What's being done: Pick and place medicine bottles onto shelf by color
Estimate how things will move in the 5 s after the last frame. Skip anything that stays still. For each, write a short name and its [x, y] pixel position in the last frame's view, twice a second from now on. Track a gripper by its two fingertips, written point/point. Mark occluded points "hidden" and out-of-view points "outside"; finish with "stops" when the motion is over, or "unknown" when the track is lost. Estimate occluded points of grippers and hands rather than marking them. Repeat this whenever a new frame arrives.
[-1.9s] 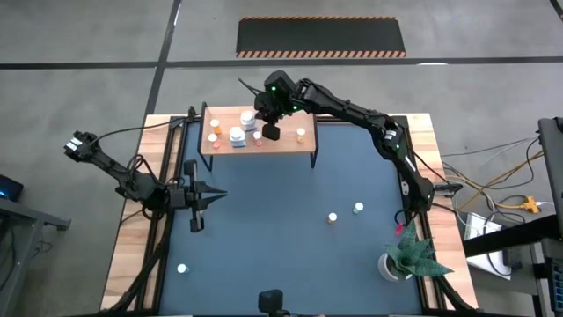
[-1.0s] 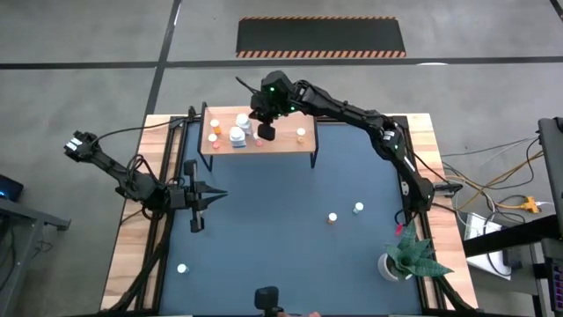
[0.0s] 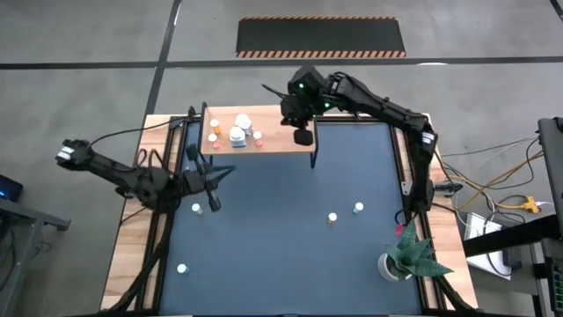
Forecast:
robot's left gripper: [235, 166]/[235, 166] [248, 135]/[248, 135] [245, 119]/[245, 119] [242, 114]/[242, 114] [238, 115]/[238, 115] [235, 114]/[235, 114] [232, 112]/[232, 112] [230, 116]/[230, 116] [231, 120]/[231, 120] [231, 119]/[231, 119] [237, 125]/[237, 125]
robot's right gripper: [280, 123]/[280, 123] [296, 137]/[296, 137] [305, 149]/[305, 149] [310, 153]/[310, 153] [309, 154]/[309, 154] [309, 154]/[309, 154] [310, 155]/[310, 155] [310, 156]/[310, 156] [310, 156]/[310, 156] [310, 157]/[310, 157] [310, 162]/[310, 162]

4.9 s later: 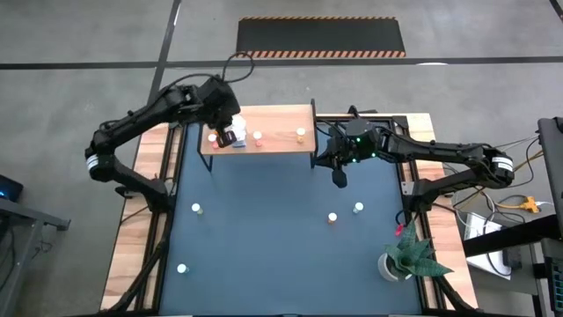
orange bottle with white cap: [332, 218] [332, 218] [332, 218] [332, 218] [332, 218] [332, 218] [324, 214] [311, 215] [311, 232] stops
robot's left gripper: [232, 119]/[232, 119] [261, 171]/[261, 171] [254, 188]/[254, 188] [254, 188]/[254, 188] [255, 185]/[255, 185] [254, 184]/[254, 184] [253, 182]/[253, 182] [249, 176]/[249, 176] [242, 174]/[242, 174] stops
robot's right gripper: [310, 161]/[310, 161] [310, 178]/[310, 178] [318, 202]/[318, 202] [331, 210]/[330, 204] [333, 223]/[331, 209] [328, 226]/[326, 216] [322, 222]/[322, 217] [302, 198]/[302, 193] [300, 197]/[299, 192] [310, 236]/[306, 225] [311, 243]/[307, 232]

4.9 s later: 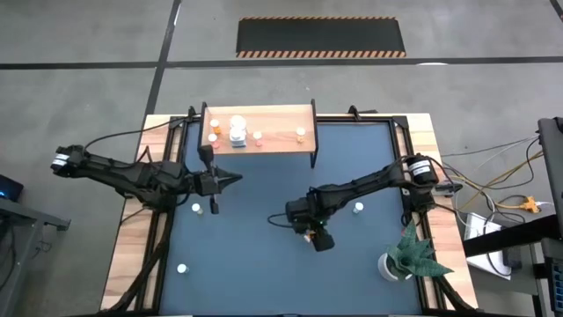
orange bottle with white cap: [311, 235] [306, 228] [302, 221] [296, 209] [290, 195] [284, 182] stops
robot's left gripper: [243, 176]/[243, 176] [244, 177]/[244, 177] [244, 177]/[244, 177] [246, 180]/[246, 180] [257, 188]/[257, 189] [268, 174]/[269, 191] [279, 176]/[280, 193] [281, 173]/[283, 185] [283, 178]/[283, 187] stops
robot's right gripper: [310, 241]/[306, 231] [310, 239]/[307, 234] [304, 230]/[302, 225] [277, 200]/[277, 194] [277, 185]/[278, 180] [280, 181]/[280, 175] stops

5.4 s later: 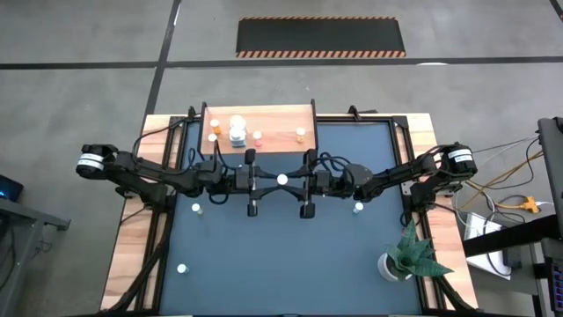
orange bottle with white cap: [282, 180] [280, 178] [278, 177] [276, 176] [276, 177] [277, 176] [279, 164] [283, 125] [287, 109] [287, 114] [289, 115]
robot's left gripper: [282, 179]/[283, 186] [275, 174]/[276, 181] [274, 174]/[275, 181] [274, 173]/[275, 179] [274, 173]/[275, 179] [274, 170]/[275, 182] [260, 166]/[261, 181] [247, 163]/[249, 179] [243, 161]/[245, 177] stops
robot's right gripper: [279, 182]/[280, 173] [280, 186]/[281, 172] [273, 184]/[274, 169] [272, 180]/[273, 169] [272, 178]/[273, 170] [273, 179]/[273, 171] [273, 168]/[275, 161] [277, 123]/[280, 117] [283, 105]/[286, 101] [282, 112]/[285, 108] [283, 115]/[288, 109]

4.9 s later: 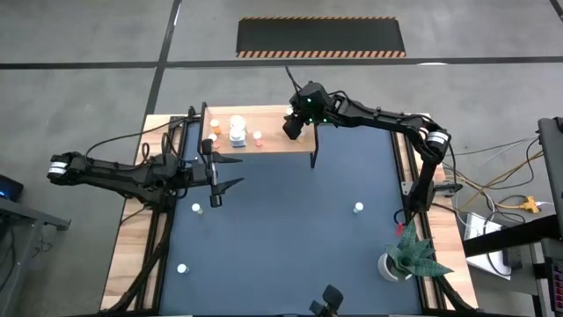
robot's right gripper: [283, 115]/[288, 109] [285, 113]/[291, 106] [289, 108]/[294, 102] [285, 103]/[285, 103] [286, 105]/[286, 105] [287, 107]/[287, 107] [289, 109]/[289, 109] [294, 112]/[294, 112] stops

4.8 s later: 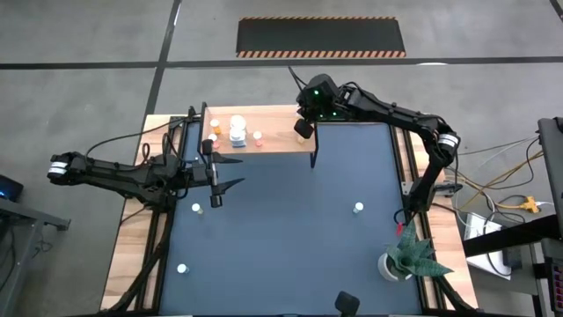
pale yellow bottle with white cap: [197, 209] [197, 209] [197, 209] [197, 209] hidden hidden hidden hidden hidden [261, 247] [261, 248]
robot's left gripper: [243, 161]/[245, 177] [243, 162]/[245, 177] [246, 163]/[248, 179] [260, 198]/[259, 211] [201, 204]/[210, 212] [193, 202]/[203, 210] [193, 204]/[200, 210] [200, 210]/[205, 214] [251, 222]/[252, 230] [262, 212]/[261, 221] [266, 235]/[264, 247]
robot's right gripper: [296, 110]/[296, 110] [295, 120]/[295, 120] [302, 190]/[302, 190] [307, 210]/[307, 210] [309, 211]/[309, 211] [309, 212]/[309, 212] [309, 212]/[309, 212] [310, 212]/[310, 212] [317, 211]/[317, 211] stops

